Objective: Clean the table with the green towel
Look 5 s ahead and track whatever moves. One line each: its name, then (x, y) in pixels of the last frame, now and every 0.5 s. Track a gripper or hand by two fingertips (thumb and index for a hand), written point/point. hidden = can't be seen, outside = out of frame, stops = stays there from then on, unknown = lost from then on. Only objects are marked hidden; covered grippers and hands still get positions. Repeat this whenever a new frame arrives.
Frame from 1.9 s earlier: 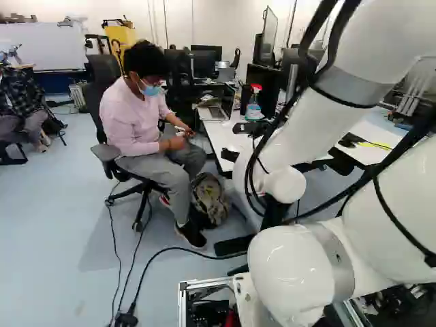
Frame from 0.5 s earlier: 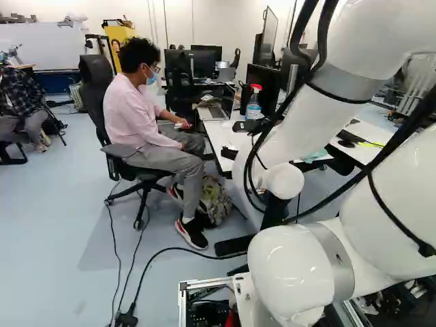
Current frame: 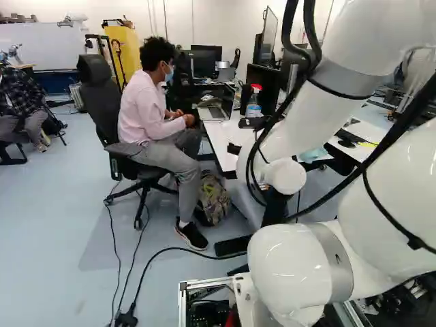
white marker pen: hidden (207, 97) (206, 98) (185, 109) (177, 113) (178, 111) hidden hidden hidden hidden (194, 96)
black office chair: (125, 144) (129, 135) (131, 131) stops
hand (person's right) on the left: (191, 116)/(194, 119) (204, 95)/(209, 97) (204, 97)/(208, 99) (178, 114)/(182, 116) (171, 118)/(174, 121) (176, 114)/(180, 117) (171, 114)/(174, 118) (166, 116)/(168, 120) (167, 111)/(170, 115) (183, 102)/(187, 106) (201, 99)/(206, 102)
hand (person's left) on the right: (178, 112)/(183, 114) outside outside (181, 112)/(186, 117) (179, 111)/(184, 115) (176, 110)/(181, 113) (185, 99)/(189, 102) (193, 96)/(199, 97) (203, 96)/(210, 96) (215, 93)/(222, 94) (214, 91)/(219, 92)
robot's right gripper: (231, 145)/(260, 144) (242, 136)/(272, 137) (252, 136)/(282, 138) (262, 134)/(292, 138) (272, 133)/(302, 138) (281, 133)/(312, 139) (289, 136)/(319, 142) (292, 138)/(321, 145) (290, 142)/(318, 149) (289, 143)/(316, 150) (293, 144)/(311, 149)

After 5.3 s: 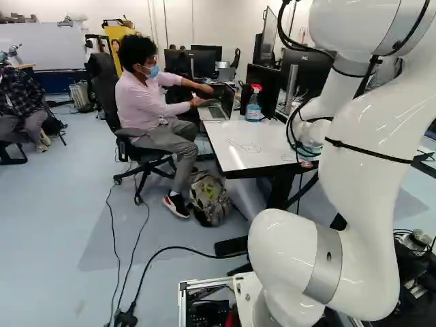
green towel: (307, 148) (305, 146) (299, 146) (298, 147) (298, 149) (298, 149) (297, 149) (291, 151) (284, 153) (283, 154) (286, 156)
black power adapter with cable: hidden hidden hidden hidden hidden hidden (209, 95) (207, 92) (206, 88) (192, 82) (173, 79)
white marker pen: (195, 96) (195, 96) (194, 96) (194, 96) (193, 96) (193, 96) (194, 96) (196, 95) (198, 95) (200, 93) (206, 93)
hand (person's left) on the right: (209, 91)/(214, 92) (195, 91)/(200, 91) (202, 93)/(210, 91) (203, 91)/(211, 90) (204, 93)/(210, 92) (204, 94)/(209, 94) (204, 93)/(208, 94) (204, 88)/(208, 88) (204, 84)/(208, 82) (190, 80)/(194, 77) (170, 80)/(174, 78)
robot's right gripper: (299, 146)/(304, 147) (298, 143)/(302, 143) (293, 145)/(297, 145) (293, 145)/(297, 146) (293, 147)/(297, 148) (293, 148)/(297, 148) (293, 148)/(296, 149) (288, 151)/(292, 152) (280, 153)/(283, 153) (271, 153)/(274, 153) (277, 157)/(281, 158)

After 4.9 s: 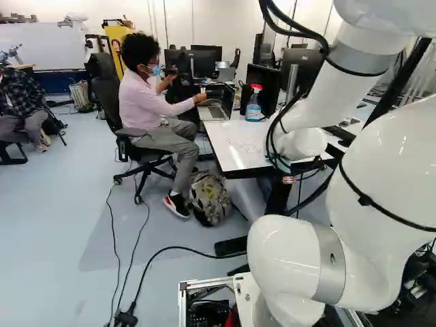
green towel: (284, 156) (293, 156) (298, 153) (289, 150) (282, 152) (285, 156) (292, 153) (298, 151) (297, 145) (293, 139) (285, 137)
black power adapter with cable: (174, 75) (168, 90) (168, 96) (160, 102) (139, 125) (127, 140) (129, 141) (132, 142) (134, 140) (136, 138) (135, 135)
white marker pen: (203, 91) (215, 99) hidden hidden hidden hidden hidden hidden hidden hidden hidden
hand (person's right) on the left: (203, 93)/(206, 97) (205, 97)/(209, 98) (174, 97)/(176, 101) (155, 102)/(158, 106) (123, 123)/(128, 126) (117, 134)/(119, 140) (111, 127)/(114, 133) (105, 121)/(108, 126) (117, 107)/(120, 111) (124, 95)/(127, 98) (114, 88)/(119, 92)
hand (person's left) on the right: (172, 78)/(176, 75) (166, 88)/(171, 89) (170, 91)/(175, 90) (166, 94)/(170, 95) (155, 107)/(157, 113) (152, 114)/(154, 120) (155, 112)/(157, 118) (157, 111)/(159, 117) (143, 108)/(141, 112) (131, 106)/(126, 108) (131, 103)/(125, 105)
robot's right gripper: (275, 157)/(279, 157) (285, 157)/(289, 158) (293, 155)/(296, 155) (283, 151)/(287, 152) (274, 152)/(278, 152) (280, 156)/(284, 157) (290, 155)/(294, 156) (293, 152)/(297, 153) (294, 146)/(297, 146) (291, 138)/(294, 139) (282, 138)/(286, 138)

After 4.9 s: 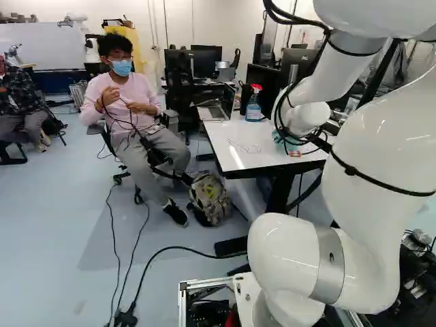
green towel: (287, 138) (278, 136) (269, 134) (266, 137) (262, 139) (261, 141) (261, 142) (259, 142) (250, 141) (240, 139) (230, 138)
hand (person's right) on the left: (114, 89)/(119, 93) (111, 87)/(117, 91) (110, 87)/(116, 91) (110, 88)/(116, 92) (109, 88)/(115, 93) (111, 89)/(117, 94) (107, 87)/(115, 93) (102, 85)/(109, 93) (96, 90)/(102, 97) (89, 97)/(95, 102) (82, 103)/(89, 107)
hand (person's left) on the right: (131, 104)/(125, 106) (130, 102)/(125, 104) (129, 103)/(124, 105) (128, 105)/(122, 107) (126, 107)/(121, 110) (126, 108)/(121, 111) (128, 113)/(123, 117) (131, 111)/(126, 114) (135, 109)/(131, 112) (139, 107)/(136, 111) (143, 106)/(141, 110)
robot's right gripper: (284, 138)/(288, 138) (275, 137)/(278, 137) (267, 135)/(271, 135) (262, 133)/(265, 134) (260, 137)/(263, 137) (259, 140)/(262, 141) (259, 142)/(262, 142) (257, 143)/(260, 144) (247, 142)/(250, 142) (237, 139)/(240, 139) (228, 138)/(231, 138)

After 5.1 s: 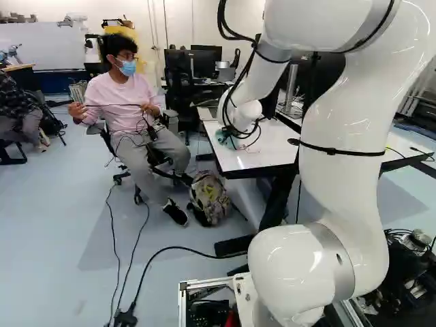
green towel: (228, 138) (225, 141) (233, 144) (243, 147) (253, 148) (259, 146) (256, 142) (247, 140) (239, 142) (241, 145) (248, 147)
hand (person's right) on the left: (81, 104)/(87, 108) (54, 120)/(45, 127) (58, 119)/(52, 124) (76, 120)/(76, 126) (93, 122)/(97, 127) (98, 123)/(103, 128) (100, 123)/(106, 129) (105, 124)/(111, 130) (114, 114)/(120, 119) (120, 117)/(126, 121) (123, 132)/(126, 137)
hand (person's left) on the right: (144, 106)/(142, 110) (154, 102)/(152, 107) (159, 104)/(157, 109) (159, 104)/(156, 109) (158, 104)/(156, 110) (157, 104)/(155, 110) (157, 104)/(154, 110) (157, 105)/(153, 110) (158, 104)/(155, 110) (157, 107)/(155, 112) (156, 111)/(154, 115)
robot's right gripper: (226, 138)/(229, 138) (224, 142)/(227, 142) (232, 146)/(235, 145) (242, 149)/(245, 149) (252, 149)/(255, 149) (259, 147)/(262, 147) (254, 142)/(257, 142) (245, 141)/(248, 141) (236, 141)/(239, 141) (237, 145)/(240, 145) (247, 148)/(250, 148)

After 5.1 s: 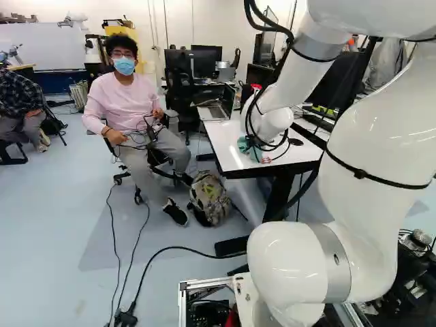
green towel: (250, 148) (256, 145) (261, 142) (270, 138) (279, 132) (290, 131) (300, 133) (304, 139) (306, 146) (303, 151) (303, 151)
black power adapter with cable: (144, 136) (141, 140) (141, 138) (141, 139) (141, 146) stops
hand (person's right) on the left: (123, 136)/(126, 140) (117, 125)/(120, 130) (120, 109)/(125, 113) (121, 109)/(126, 112) (127, 126)/(132, 131) (131, 130)/(136, 135) (133, 130)/(137, 134) (135, 129)/(139, 133) stops
hand (person's left) on the right: (155, 112)/(154, 116) (153, 132)/(155, 138) (146, 141)/(149, 148) (148, 142)/(149, 149) (153, 140)/(152, 147) stops
robot's right gripper: (249, 148)/(252, 148) (254, 147)/(258, 147) (260, 142)/(263, 142) (268, 138)/(271, 139) (278, 132)/(282, 133) (289, 131)/(293, 131) (298, 133)/(302, 134) (307, 133)/(310, 134) (300, 130)/(318, 135) (295, 128)/(325, 135) (291, 128)/(320, 135)

